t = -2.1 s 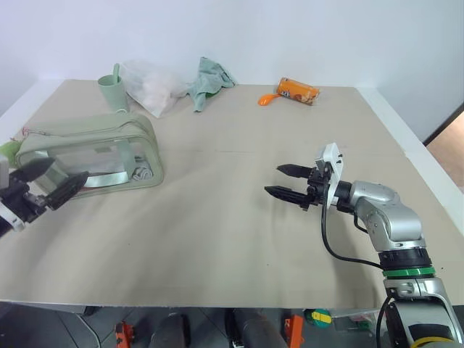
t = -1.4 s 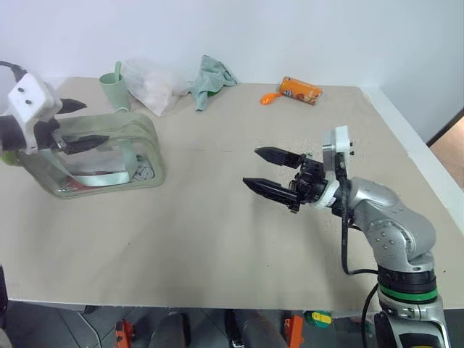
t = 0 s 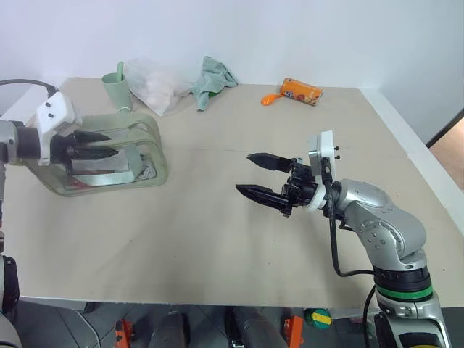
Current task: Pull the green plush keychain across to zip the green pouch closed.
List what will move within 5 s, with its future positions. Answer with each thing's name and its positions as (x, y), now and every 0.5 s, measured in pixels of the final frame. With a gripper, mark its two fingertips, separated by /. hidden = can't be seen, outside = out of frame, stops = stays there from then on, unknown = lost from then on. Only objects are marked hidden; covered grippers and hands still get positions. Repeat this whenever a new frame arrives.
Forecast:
green pouch with clear window: (95, 154) (135, 154) (191, 173) (197, 174) (204, 176) (210, 178) (207, 177) (204, 177) stops
green plush keychain: hidden hidden (129, 148) hidden hidden hidden hidden (138, 150) (138, 152) (136, 151) (138, 148)
left gripper: (111, 138)/(119, 152) (152, 140)/(158, 150) (199, 159)/(206, 169) (208, 160)/(213, 172) (219, 161)/(222, 177) (228, 157)/(230, 183) (172, 139)/(179, 158) (120, 129)/(132, 141) (88, 152)/(99, 154) (124, 155)/(136, 162) (133, 145)/(143, 149)
right gripper: (246, 157)/(235, 186) (262, 148)/(249, 178) (291, 138)/(280, 173) (277, 148)/(267, 184) (271, 153)/(260, 190) (265, 159)/(254, 196) (260, 166)/(250, 201) (255, 173)/(246, 203) (252, 185)/(246, 191) stops

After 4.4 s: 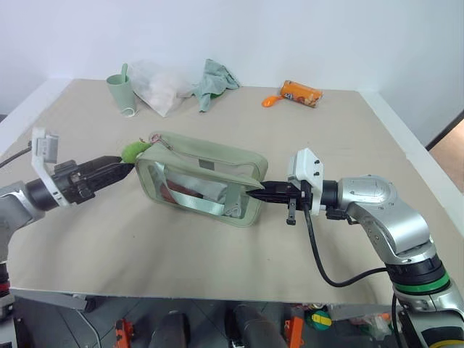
green pouch with clear window: (202, 178) (202, 179) (204, 178) (203, 179) (202, 179) (201, 179) (201, 179) (204, 187) (207, 187) stops
green plush keychain: (136, 152) (136, 150) (146, 139) (160, 142) (174, 145) (182, 146) (182, 146) (183, 158) stops
left gripper: (123, 157)/(135, 165) (130, 147)/(141, 152) (141, 134)/(149, 137) (135, 136)/(144, 142) (130, 137)/(139, 147) (122, 157)/(131, 167) (141, 164)/(150, 170) (144, 181)/(151, 186) (147, 182)/(154, 186) stops
right gripper: (252, 186)/(245, 192) (252, 188)/(246, 194) (254, 186)/(247, 193) (253, 186)/(247, 193) (253, 186)/(246, 193) (252, 186)/(246, 193) (252, 187)/(246, 194) (261, 184)/(254, 191) (278, 150)/(268, 178) (224, 145)/(221, 181) (201, 150)/(200, 179)

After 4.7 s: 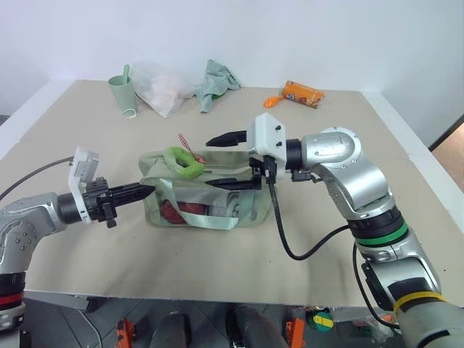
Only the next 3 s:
green plush keychain: (183, 162) (183, 161) (183, 159) (236, 156) (311, 153) hidden (279, 206)
left gripper: (149, 184)/(156, 188) (149, 185)/(156, 188) (149, 185)/(157, 189) (151, 185)/(158, 189) (153, 186)/(161, 189) (152, 182)/(159, 186) (136, 162)/(142, 166)
right gripper: (205, 144)/(204, 182) (198, 153)/(196, 177) (190, 162)/(188, 173) (243, 155)/(241, 164) (300, 169)/(296, 176) (282, 192)/(276, 206) (311, 166)/(297, 192)

